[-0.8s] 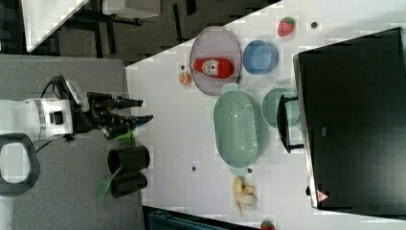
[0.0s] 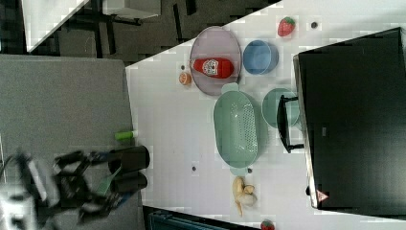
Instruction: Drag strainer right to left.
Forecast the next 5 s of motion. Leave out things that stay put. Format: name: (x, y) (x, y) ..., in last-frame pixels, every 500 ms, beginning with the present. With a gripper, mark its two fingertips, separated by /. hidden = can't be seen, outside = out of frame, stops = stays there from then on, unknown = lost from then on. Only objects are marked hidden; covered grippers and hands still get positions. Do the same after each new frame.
green oval strainer: (237, 129) (237, 129) (237, 129) (237, 129) (232, 130) (226, 132) (218, 133) (203, 135) (193, 136) (182, 137) (172, 138)
black two-finger gripper: (118, 154)/(132, 193) (190, 139)/(198, 167) (221, 129)/(227, 154) (237, 121)/(242, 146) (233, 122)/(238, 147) (224, 126)/(228, 149) (213, 129)/(216, 152) (199, 130)/(201, 153) (190, 132)/(192, 154) (182, 133)/(184, 154) (174, 135)/(175, 155)

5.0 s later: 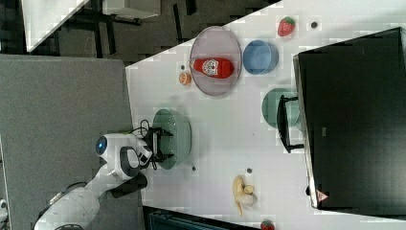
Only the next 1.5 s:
black two-finger gripper: (173, 135)/(174, 155) (166, 138)/(168, 158) (155, 132)/(160, 153) (131, 100)/(146, 124)

